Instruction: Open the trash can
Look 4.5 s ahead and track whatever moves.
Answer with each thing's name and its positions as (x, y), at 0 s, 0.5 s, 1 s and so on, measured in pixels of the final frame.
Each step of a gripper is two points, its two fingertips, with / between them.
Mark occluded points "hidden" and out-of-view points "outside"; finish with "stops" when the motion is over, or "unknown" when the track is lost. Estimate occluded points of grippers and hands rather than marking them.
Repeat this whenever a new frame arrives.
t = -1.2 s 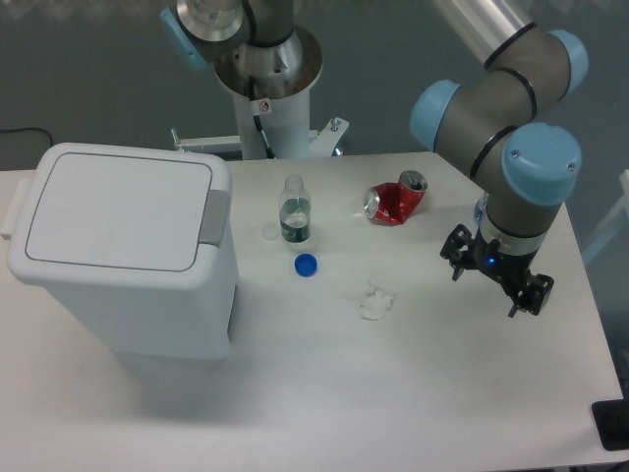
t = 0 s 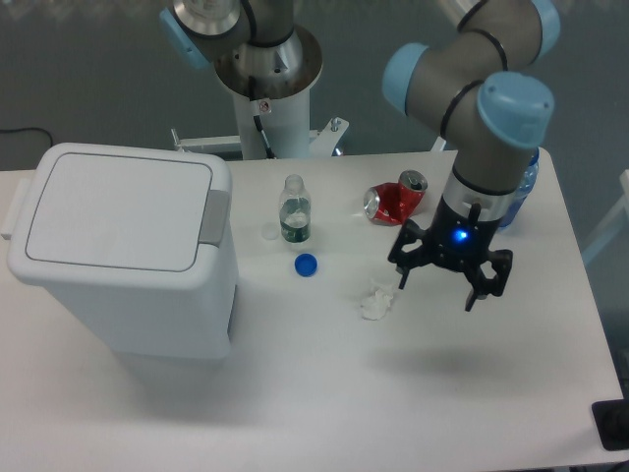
white trash can lid: (120, 211) (120, 211) (120, 211) (120, 211) (120, 211) (120, 211) (117, 211) (74, 175) (36, 165) (31, 164)
gripper: (468, 306)/(406, 287) (421, 291)/(358, 276) (319, 257)/(316, 256) (254, 231)/(254, 231) (222, 225)/(222, 225) (220, 224)/(220, 224) (218, 226)/(218, 226) (218, 227)/(218, 227) (233, 229)/(211, 221) (338, 249)/(266, 229)

